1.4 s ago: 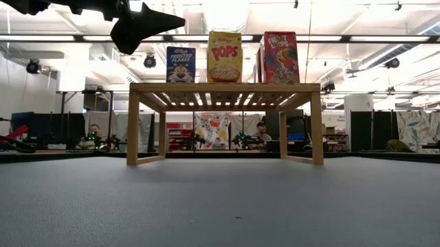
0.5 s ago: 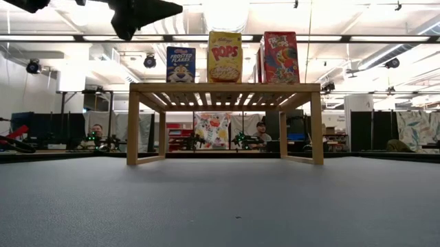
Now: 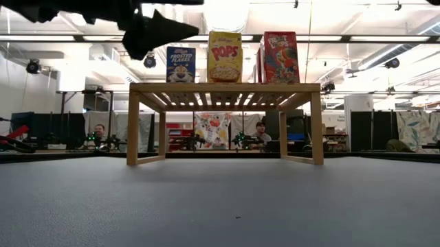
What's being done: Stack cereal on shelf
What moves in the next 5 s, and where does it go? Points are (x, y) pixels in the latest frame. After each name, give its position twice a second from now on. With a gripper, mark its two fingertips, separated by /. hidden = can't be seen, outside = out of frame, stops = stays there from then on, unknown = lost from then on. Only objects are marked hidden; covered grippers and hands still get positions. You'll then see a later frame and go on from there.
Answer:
blue Frosted Flakes cereal box: hidden hidden hidden (409, 33) (403, 31) (392, 29) (373, 24) (354, 20) (337, 19) (327, 15) (318, 7)
robot's left gripper: (197, 29)/(201, 1) (221, 22)/outside (236, 27)/outside (246, 12)/outside (261, 16)/outside (285, 5)/outside outside (283, 10)/outside (281, 11)/outside (279, 19)/outside (276, 27)/outside
robot's right gripper: outside outside outside/(403, 3) outside/(387, 10) outside/(384, 10) outside/(382, 6) outside/(381, 4) outside outside outside outside

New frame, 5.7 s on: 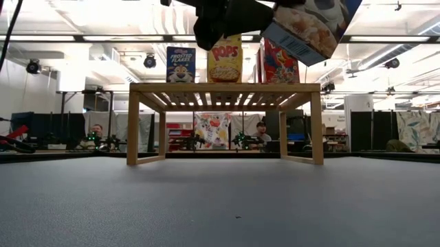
blue Frosted Flakes cereal box: (315, 11) (316, 12) (264, 1) (231, 12) (197, 22) (171, 33) (173, 44) (175, 56) stops
robot's left gripper: (285, 18)/outside (284, 21)/(296, 4) outside (163, 10)/outside (156, 30)/(157, 21) (159, 41)/(160, 33) (160, 56)/(160, 48) (166, 69)/(165, 63) (171, 76)/(171, 70) (170, 77)/(169, 66) (164, 81)/(163, 70)

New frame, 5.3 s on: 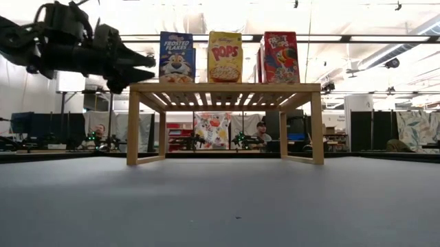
robot's left gripper: (154, 75)/(153, 64) (139, 43)/(136, 29) (130, 16)/(129, 15) (121, 33)/(121, 33) (119, 45)/(119, 45) (117, 38)/(117, 38) (122, 50)/(122, 50) stops
robot's right gripper: outside outside outside outside (362, 9)/(361, 9) (360, 36)/(359, 36) (359, 46)/(358, 46) (355, 59)/(354, 59) stops

